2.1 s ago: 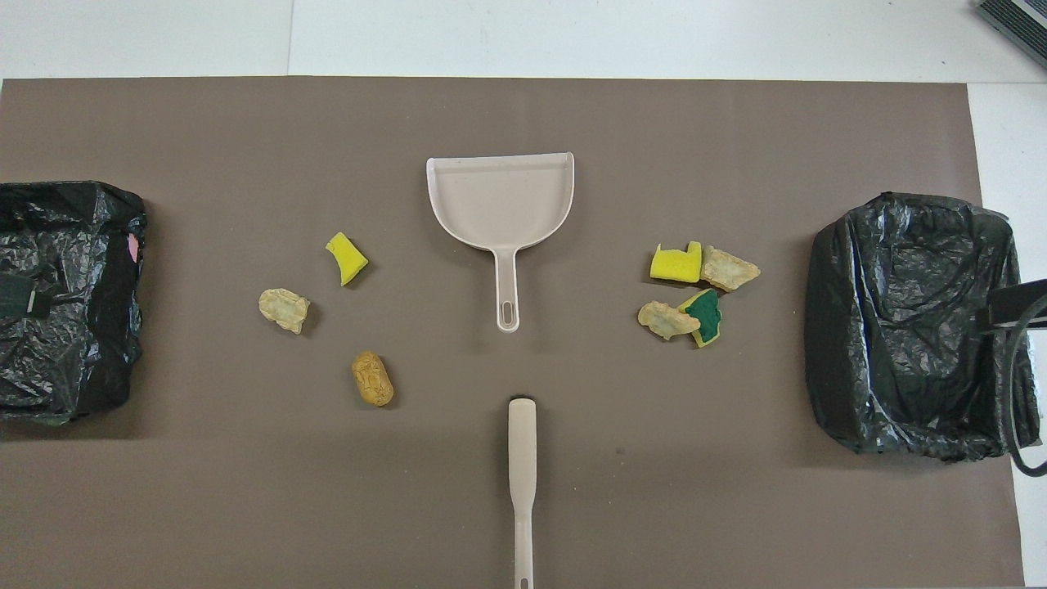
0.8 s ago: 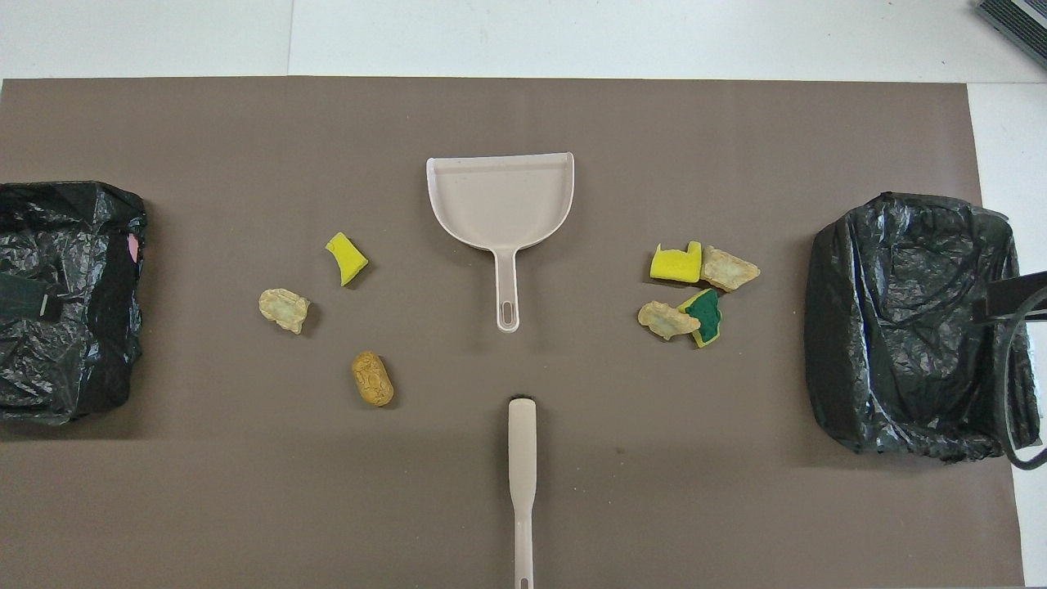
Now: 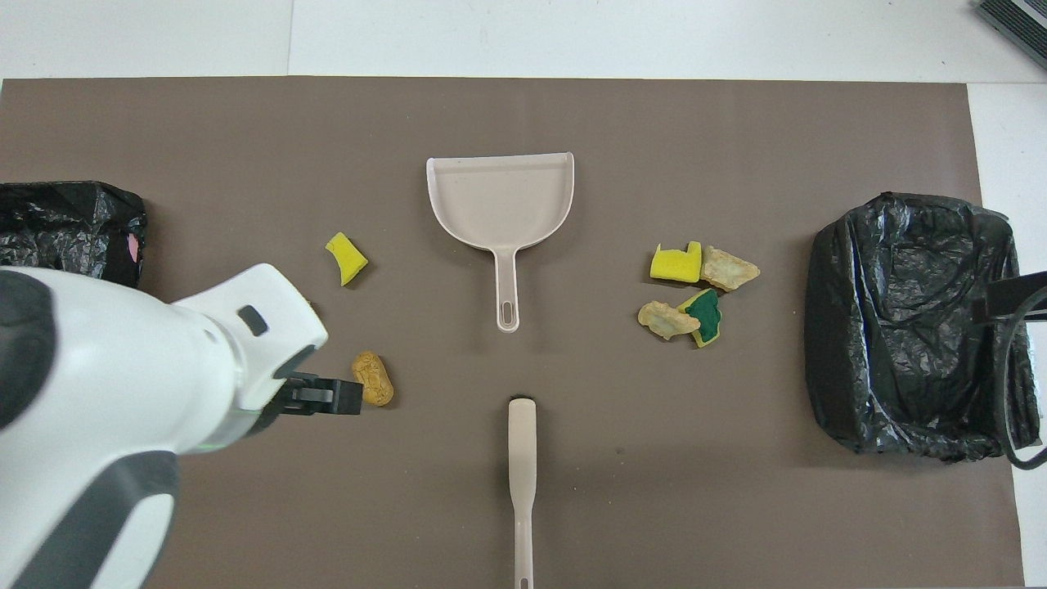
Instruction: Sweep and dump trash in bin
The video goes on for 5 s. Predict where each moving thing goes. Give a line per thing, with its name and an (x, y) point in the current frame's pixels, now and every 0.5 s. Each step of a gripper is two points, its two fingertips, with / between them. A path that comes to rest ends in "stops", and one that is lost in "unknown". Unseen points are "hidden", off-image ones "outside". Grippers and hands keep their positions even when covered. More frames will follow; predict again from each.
beige dustpan: (502, 218) (502, 218) (502, 218) (502, 218) (502, 218) (502, 218) (502, 218) (507, 217) (544, 195) (580, 190) (576, 251)
beige hand brush: (522, 489) (522, 489) (522, 489) (522, 489) (521, 490) (520, 491) (519, 491) (515, 491) (460, 455) (391, 406) (299, 348)
robot's left gripper: (338, 395)/(249, 388) (447, 453)/(371, 445) (507, 508)/(437, 501) (536, 529)/(471, 524) (542, 543)/(480, 536) (526, 550)/(505, 547) (524, 548)/(507, 546) (520, 548)/(504, 546) (480, 525)/(462, 524) (401, 450)/(384, 451) (306, 396)/(288, 395)
robot's right gripper: outside/(982, 312) outside/(971, 313) (924, 264)/(839, 264) (737, 240)/(669, 234) (603, 260)/(541, 250) (551, 265)/(491, 259) (540, 276)/(483, 271) (520, 277)/(499, 275) (549, 250)/(528, 252) (642, 249)/(623, 259) (654, 287)/(642, 305)

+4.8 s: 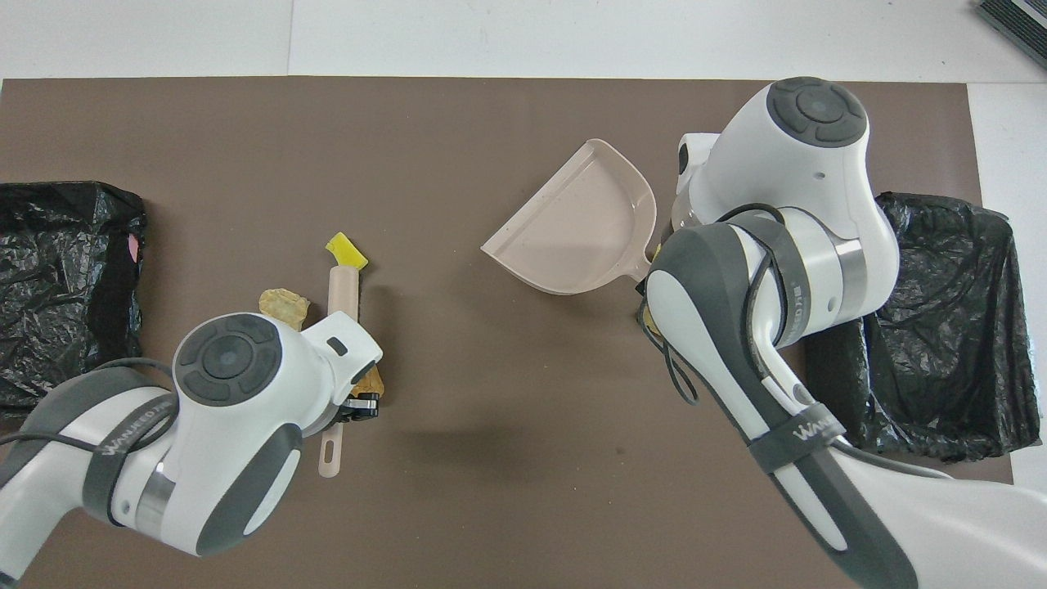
beige dustpan: (591, 231) (552, 284) (527, 320) (519, 338) stops
beige hand brush: (339, 365) (235, 321) (210, 342) (271, 393) (347, 417) (423, 404) (398, 380) (317, 334) (315, 324) (343, 329) (434, 373)
small yellow and green sponge piece: (347, 259) (347, 259) (347, 259) (347, 259) (347, 259) (347, 259) (347, 259) (349, 260) (365, 273) (401, 293) (490, 334)
pale tan lump: (285, 309) (285, 309) (285, 309) (320, 320) (373, 314) (419, 293) (418, 301) (417, 301) (417, 301) (434, 311) (529, 353)
brown oval nugget: (365, 375) (365, 375) (365, 375) (365, 375) (379, 375) (450, 364) (470, 360) (486, 365) (485, 365) (487, 367) (505, 384)
robot's left gripper: (348, 413)/(329, 414) (220, 371)/(202, 369) (191, 389)/(175, 386) (268, 439)/(250, 439) (359, 460)/(343, 463) (434, 449)/(418, 450) (457, 457)/(439, 456) (288, 380)/(271, 378) (223, 342)/(208, 336) (319, 372)/(306, 363) (430, 425)/(415, 418)
robot's right gripper: (662, 277)/(647, 292) (638, 302)/(630, 322) (613, 327)/(607, 348) (601, 349)/(595, 369) stops

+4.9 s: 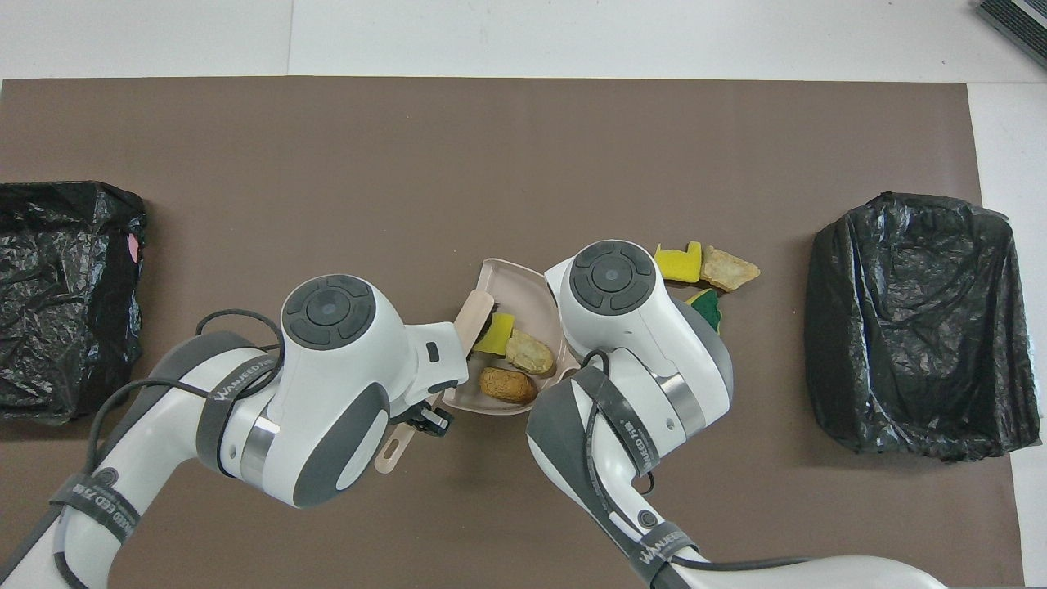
beige dustpan: (517, 342) (517, 342) (559, 313) (656, 265) (869, 280) (1012, 325) (1045, 347) (1045, 345) (1045, 333) (897, 275) (705, 244)
beige hand brush: (442, 373) (410, 374) (395, 418) (415, 483) (453, 524) (468, 541) (466, 545) stops
small yellow and green sponge piece: (494, 334) (478, 335) (511, 303) (600, 251) (814, 262) (966, 309) (970, 335) (919, 325) (916, 324) hidden (916, 324)
pale tan lump: (528, 352) (533, 356) (569, 330) (661, 284) (878, 301) hidden (980, 344) (949, 336) stops
brown oval nugget: (505, 384) (505, 384) (538, 356) (626, 310) (839, 328) (986, 372) (1014, 396) (939, 411) (920, 409) stops
robot's left gripper: (420, 419)/(405, 411) (405, 423)/(389, 417) (366, 456)/(349, 452) (420, 535)/(402, 534) outside outside outside (482, 524)/(416, 527) (365, 412)/(285, 409) (195, 337)/(96, 338) (122, 308)/(16, 303)
robot's right gripper: (601, 354)/(594, 374) (601, 354)/(594, 374) (623, 340)/(615, 360) (745, 294)/(735, 315) (989, 302)/(980, 325) outside outside outside outside outside (750, 333)/(721, 336)

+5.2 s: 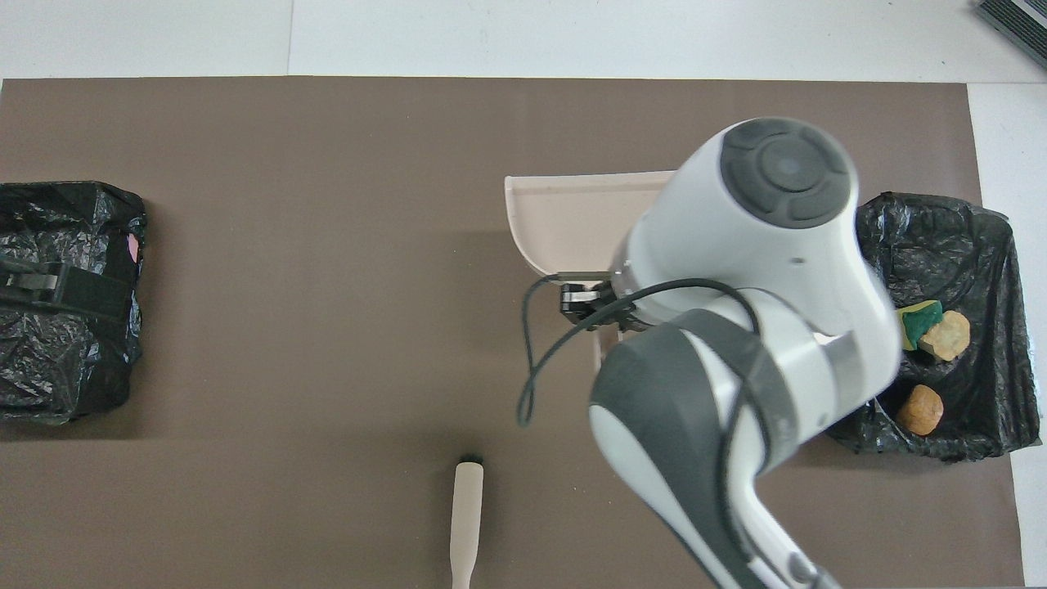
beige dustpan: (595, 240) (465, 273) (468, 273) (469, 273) (469, 273) (469, 273) (469, 273) (469, 273) (467, 273) (463, 270) (455, 265)
beige hand brush: (463, 550) (463, 550) (463, 550) (463, 550) (463, 550) (463, 550) (463, 550) (465, 550) (486, 547) (549, 520) (703, 425)
robot's left gripper: (118, 309)/(12, 300) (119, 311)/(13, 302) (118, 315)/(11, 306) (113, 303)/(8, 295) (250, 259)/(165, 246) (427, 288)/(360, 276) (478, 321)/(417, 308) (502, 335)/(443, 328) (478, 331)/(446, 327) (449, 320)/(445, 319) (412, 328)/(408, 326)
robot's right gripper: (616, 323)/(590, 322) (474, 343)/(452, 342) (480, 340)/(448, 337) (553, 376)/(486, 376) (534, 525)/(459, 525) outside outside outside outside outside (727, 541)/(704, 542)

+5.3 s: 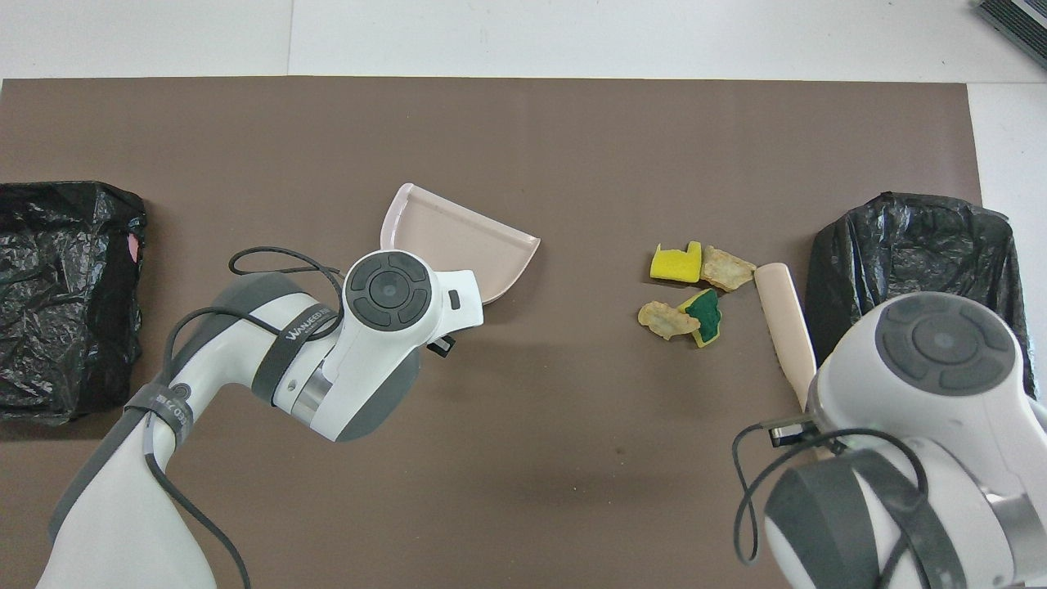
beige dustpan: (450, 262) (450, 262) (459, 274) (453, 291) (441, 316) (448, 336) stops
beige hand brush: (800, 365) (776, 293) (775, 293) (740, 310) (650, 351) (585, 376) (609, 361) (626, 344) (603, 338) (537, 373) (579, 374)
notched yellow sponge piece: (676, 263) (676, 263) (676, 263) (654, 266) (591, 271) (532, 275) (525, 281) (520, 286) (511, 291) (482, 302) (525, 284)
angular beige chunk: (728, 268) (728, 268) (728, 268) (700, 278) (619, 306) (540, 330) (517, 338) (499, 345) (499, 346) (494, 346) (491, 342)
elongated tan lump: (667, 321) (667, 321) (667, 321) (655, 327) (594, 345) (515, 365) (488, 364) (468, 363) stops
green and yellow sponge piece: (703, 316) (703, 316) (703, 316) (689, 325) (624, 352) (535, 374) (486, 354) (448, 339) stops
robot's left gripper: (418, 330)/(404, 321) (435, 331)/(403, 310) (429, 327)/(412, 313) (380, 327)/(371, 308) (379, 347)/(374, 325) (377, 362)/(373, 341) (378, 363)/(374, 341) (377, 363)/(374, 342) (377, 364)/(373, 343) (377, 364)/(373, 342) (373, 356)/(369, 335)
robot's right gripper: (829, 437)/(807, 440) (808, 343)/(790, 348) (802, 335)/(784, 340) (771, 355)/(753, 359) (664, 404)/(647, 405) (561, 447)/(545, 446) (535, 448)/(519, 445) (660, 391)/(642, 393) (617, 393)/(602, 400) (551, 427)/(535, 430) (604, 435)/(586, 437)

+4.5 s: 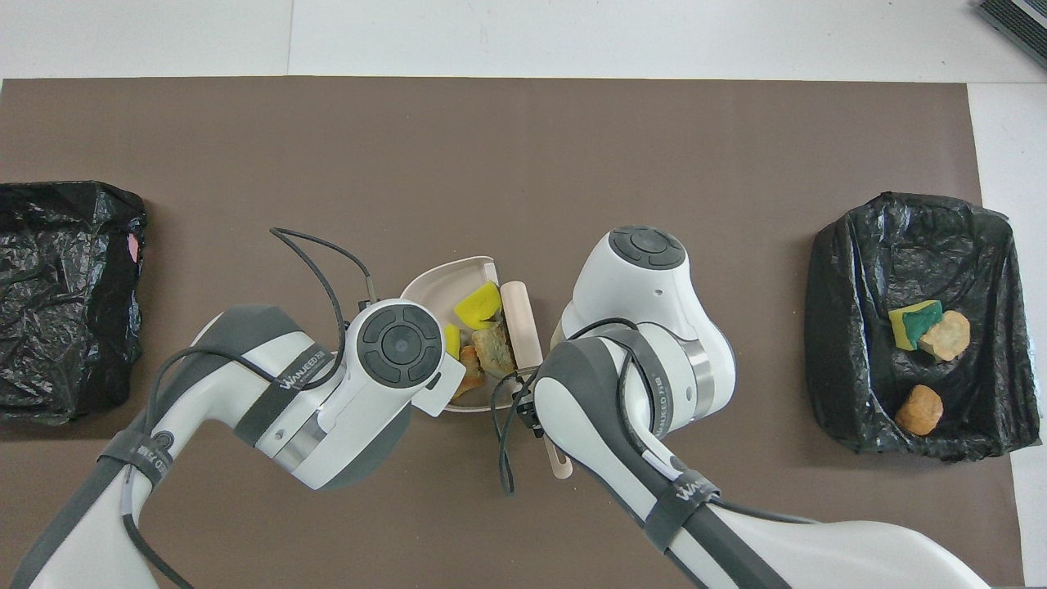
beige dustpan: (450, 339) (445, 332) (448, 330) (450, 329) (449, 330) (448, 332) (448, 332) (445, 333) (433, 335) (378, 325) (234, 320)
beige hand brush: (533, 373) (576, 373) (611, 379) (629, 384) (586, 400) (532, 420) (539, 435) (538, 469) (532, 498) (536, 512) (537, 510)
notched yellow sponge piece: (478, 304) (522, 282) (555, 310) (572, 327) (537, 333) (490, 342) (491, 350) (490, 368) (476, 376) (428, 368) (290, 366)
angular beige chunk: (494, 347) (491, 342) (493, 339) (495, 337) (481, 332) (459, 326) (463, 328) (468, 333) (458, 335) (404, 325) (264, 320)
elongated tan lump: (466, 366) (461, 363) (462, 361) (464, 360) (457, 355) (445, 349) (444, 349) (439, 351) (429, 356) (374, 356) (232, 357)
green and yellow sponge piece: (448, 345) (442, 340) (443, 337) (444, 335) (436, 330) (422, 322) (424, 323) (425, 323) (415, 322) (358, 316) (212, 317)
robot's left gripper: (377, 364)/(373, 342) (373, 357)/(368, 336) (375, 354)/(371, 333) (378, 352)/(374, 331) (378, 355)/(374, 335) (377, 361)/(372, 340) (376, 361)/(372, 340) (373, 360)/(368, 339) (362, 357)/(359, 336) (308, 352)/(303, 331) (155, 348)/(150, 325)
robot's right gripper: (554, 427)/(538, 430) (596, 431)/(579, 433) (630, 447)/(612, 449) (693, 418)/(675, 421) (601, 457)/(585, 460) (540, 475)/(523, 476) (556, 492)/(539, 494) (561, 530)/(543, 532) (549, 570)/(530, 571) outside (547, 572)/(529, 572)

